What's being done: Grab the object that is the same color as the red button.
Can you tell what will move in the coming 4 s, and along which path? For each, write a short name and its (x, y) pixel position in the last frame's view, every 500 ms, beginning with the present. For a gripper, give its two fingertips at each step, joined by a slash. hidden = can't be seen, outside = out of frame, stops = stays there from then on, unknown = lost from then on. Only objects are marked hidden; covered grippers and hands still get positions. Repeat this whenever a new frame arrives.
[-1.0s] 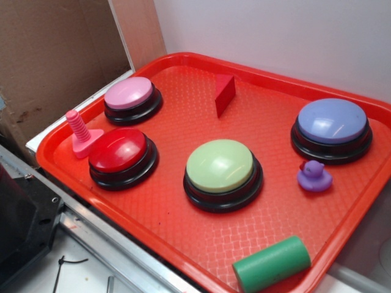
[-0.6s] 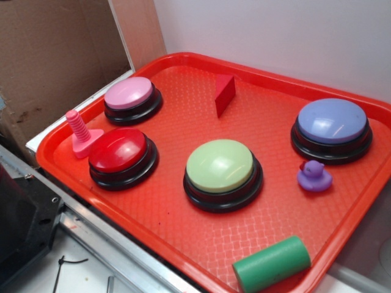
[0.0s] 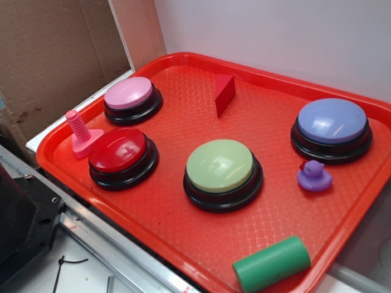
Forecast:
red triangular block: (225, 93) (225, 93) (225, 93) (225, 93) (225, 93) (225, 93) (218, 84) (199, 51) (186, 9)
robot's right gripper: outside outside outside outside (194, 33)/(238, 33) (192, 69)/(234, 76) (200, 93)/(235, 102) (199, 48)/(219, 53) outside

